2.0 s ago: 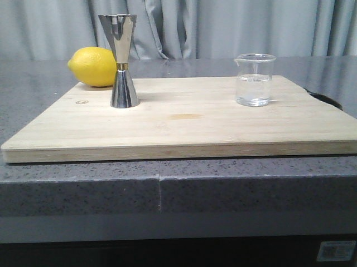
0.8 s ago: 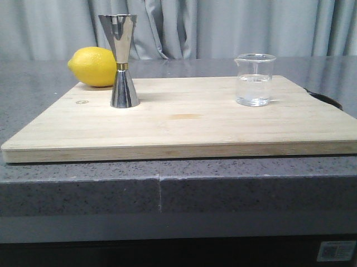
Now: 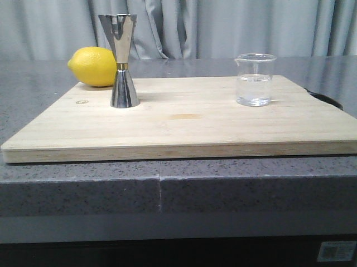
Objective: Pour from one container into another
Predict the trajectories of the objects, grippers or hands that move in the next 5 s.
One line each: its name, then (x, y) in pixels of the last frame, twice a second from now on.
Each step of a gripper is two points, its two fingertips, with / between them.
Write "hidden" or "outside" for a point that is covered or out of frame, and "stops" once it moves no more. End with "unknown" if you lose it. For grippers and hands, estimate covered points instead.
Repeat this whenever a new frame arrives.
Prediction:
robot's left gripper: outside outside outside outside outside outside outside (55, 11)/(60, 3) (64, 39)/(67, 34) (87, 64)/(91, 64) (110, 65)/(119, 71)

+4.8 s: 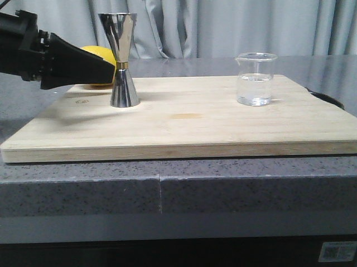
steel jigger: (122, 60) (122, 60) (122, 60) (122, 60) (122, 60) (121, 59) (121, 58) (123, 46) (126, 39) (127, 38) (128, 35)
robot's left gripper: (105, 67)/(111, 72) (121, 64)/(132, 71) (124, 61)/(136, 67) (126, 62)/(133, 65) (126, 62)/(133, 65) (127, 63)/(132, 64) (128, 63)/(131, 64) (130, 52)/(134, 54) (134, 42)/(136, 43) stops
robot's right gripper: outside outside outside outside outside outside outside outside outside (318, 25)/outside (291, 39)/(341, 32)

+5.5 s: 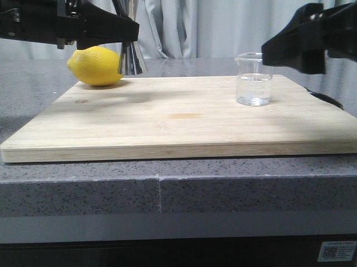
steel jigger: (128, 28) (128, 28) (128, 28) (128, 28) (128, 28) (128, 28) (128, 28) (128, 28) (128, 28) (130, 28) (141, 29)
small glass beaker: (255, 80) (255, 80) (255, 80) (255, 80) (255, 80) (255, 80) (258, 78) (258, 78) (254, 62) (244, 15) hidden
robot's left gripper: (135, 30)/(138, 31) (135, 30)/(138, 31) (135, 30)/(138, 31) (135, 31)/(138, 32) (135, 31)/(138, 32) (135, 31)/(138, 32) (135, 31)/(138, 32) (135, 31)/(138, 32) (135, 31)/(138, 32) (137, 29)/(139, 30) (150, 30)/(153, 30)
robot's right gripper: (270, 50)/(318, 43) (243, 73)/(287, 66) (231, 79)/(273, 73) (227, 83)/(268, 78) (227, 69)/(267, 65) (231, 73)/(263, 69) (234, 72)/(260, 70) (236, 72)/(258, 70) (232, 68)/(254, 65) (224, 1)/outside outside

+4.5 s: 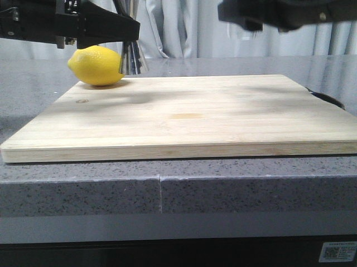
steel jigger: (129, 28) (140, 29) (143, 29) (143, 29) (143, 29) (146, 31) (151, 32) stops
robot's left gripper: (136, 29)/(138, 30) (150, 30)/(153, 30) (150, 30)/(153, 30) (150, 30)/(153, 30) (150, 30)/(153, 30) (150, 32)/(153, 32) (158, 32)/(161, 33) stops
robot's right gripper: (224, 5)/(246, 0) outside outside outside outside outside outside outside outside outside outside

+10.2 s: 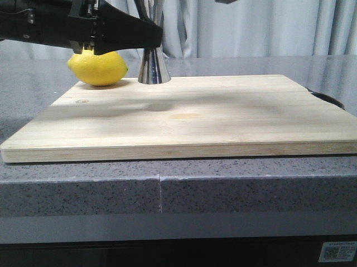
small glass beaker: hidden hidden hidden hidden (282, 1) (263, 43) (260, 66) (272, 66) stops
robot's right gripper: outside outside outside outside outside (246, 40)/(266, 37) (242, 63)/(261, 60) (254, 63)/(273, 60) (254, 64)/(273, 61) (254, 64)/(273, 61) (252, 69)/(275, 66)

